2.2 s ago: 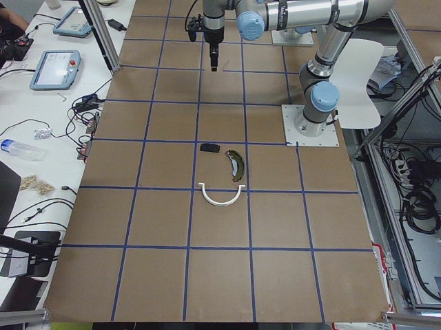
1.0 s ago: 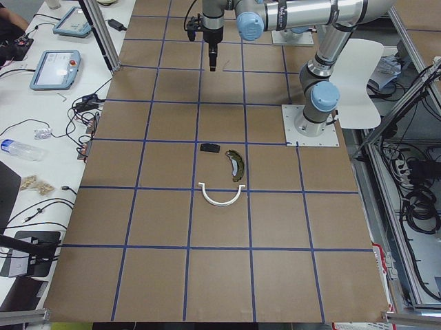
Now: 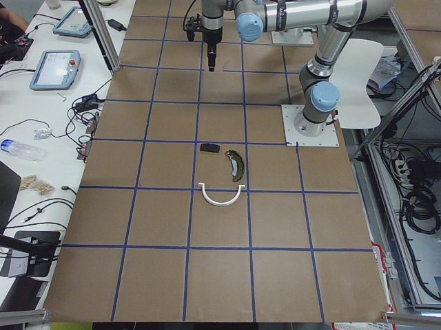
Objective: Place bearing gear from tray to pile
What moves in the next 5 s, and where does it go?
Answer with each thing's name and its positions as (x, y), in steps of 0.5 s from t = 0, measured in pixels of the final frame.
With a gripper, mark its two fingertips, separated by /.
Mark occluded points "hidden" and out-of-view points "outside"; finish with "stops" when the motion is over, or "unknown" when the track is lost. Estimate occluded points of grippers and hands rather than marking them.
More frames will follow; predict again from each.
robot's right gripper: outside outside outside outside outside outside outside (201, 29)/(201, 26) (212, 66)/(212, 63) (212, 73)/(212, 69) (202, 34)/(199, 25)

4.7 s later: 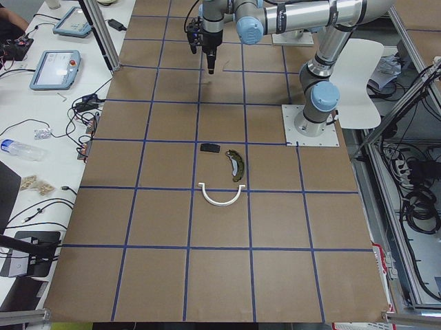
small black bearing gear: hidden hidden hidden (210, 80) (210, 80) (210, 80) (210, 79) (208, 78) (204, 88) (195, 111) (197, 133)
robot's left gripper: (211, 73)/(212, 59) (211, 76)/(212, 62) (209, 74)/(210, 61) (207, 75)/(209, 63) (207, 81)/(210, 69) (209, 84)/(211, 75) (210, 83)/(211, 79) (208, 80)/(209, 78) (196, 86)/(196, 83) (194, 116)/(195, 112) (200, 143)/(201, 139)
robot's right gripper: (207, 62)/(206, 55) (201, 9)/(196, 1) outside outside outside outside outside outside outside outside outside

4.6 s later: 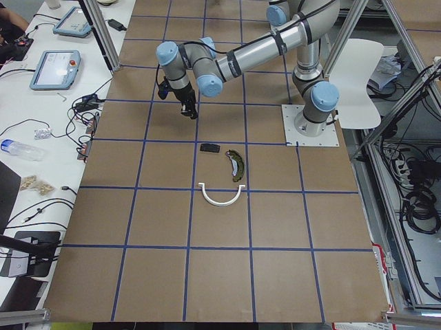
small black bearing gear: (194, 116) (198, 137) (203, 153) (208, 157) (210, 158) stops
robot's left gripper: (195, 123)/(196, 119) (201, 146)/(202, 142) (204, 155)/(205, 151) (209, 160)/(210, 156) (210, 161)/(211, 156) (209, 162)/(211, 154) (199, 150)/(202, 134) (188, 112)/(190, 98) (192, 100)/(189, 87) (204, 97)/(197, 87) (210, 101)/(203, 91)
robot's right gripper: outside outside (208, 18)/(206, 15) (213, 50)/(213, 47) (219, 75)/(219, 72) (218, 81)/(219, 75) (208, 53)/(208, 43) (206, 10)/(204, 1) outside outside outside

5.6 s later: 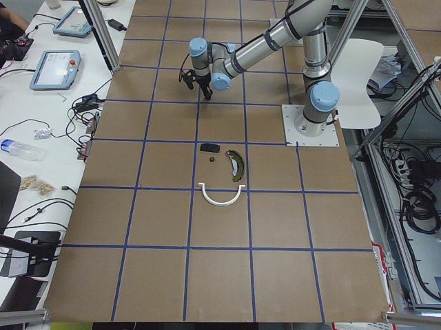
small black bearing gear: (208, 97) (200, 100) (193, 103) (191, 121) (198, 147) (207, 158) (209, 160) (212, 161) (213, 162) stops
robot's left gripper: (208, 99)/(206, 96) (205, 97)/(204, 96) (191, 99)/(190, 97) (187, 121)/(188, 119) (198, 153)/(198, 150) (206, 160)/(207, 157) (208, 161)/(209, 159) (209, 162)/(209, 160) (209, 163)/(210, 160) (209, 165)/(210, 159) (205, 168)/(208, 153)

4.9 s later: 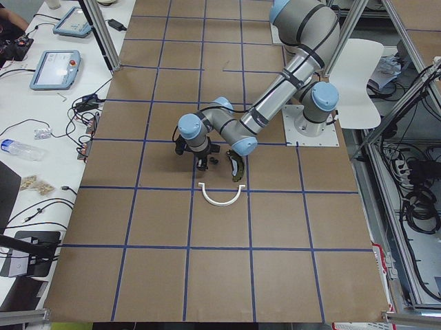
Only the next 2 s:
robot's left gripper: (207, 168)/(210, 155) (197, 163)/(200, 145) (192, 129)/(193, 112) (196, 84)/(199, 70) (211, 62)/(214, 48)

